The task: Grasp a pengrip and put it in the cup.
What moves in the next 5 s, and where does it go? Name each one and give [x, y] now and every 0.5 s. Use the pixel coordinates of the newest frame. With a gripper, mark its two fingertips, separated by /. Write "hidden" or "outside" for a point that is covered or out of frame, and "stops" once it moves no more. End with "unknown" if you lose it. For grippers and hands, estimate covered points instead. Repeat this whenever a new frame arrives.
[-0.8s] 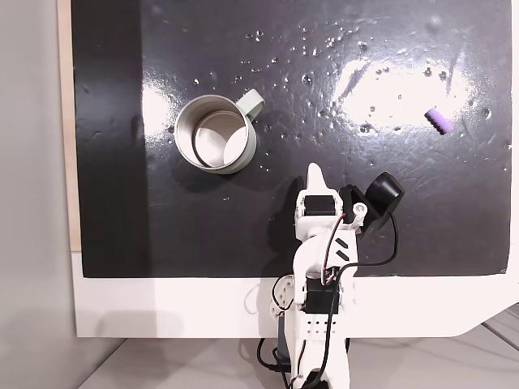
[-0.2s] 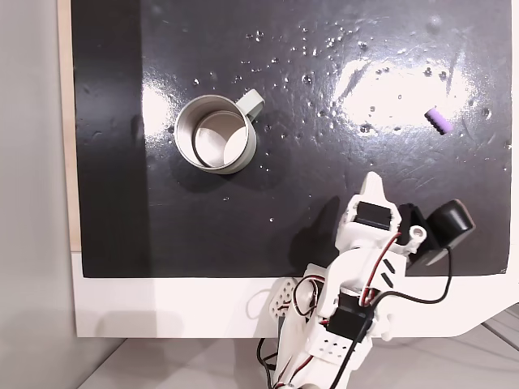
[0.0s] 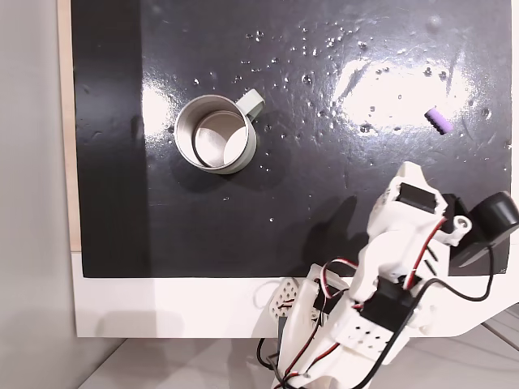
purple pen grip: [439, 121] [439, 121] [439, 121] [439, 121] [435, 126] [431, 131] [404, 108] [365, 78] hidden hidden hidden
gripper: [410, 164]/[410, 164] [486, 132]/[508, 109] [472, 123]/[493, 93] [439, 130]/[455, 103] [429, 136]/[443, 113] [429, 137]/[430, 136] [420, 109]/[421, 108] [316, 80]/[316, 78] [222, 111]/[222, 110] [209, 129]/[203, 116] [208, 130]/[196, 106]

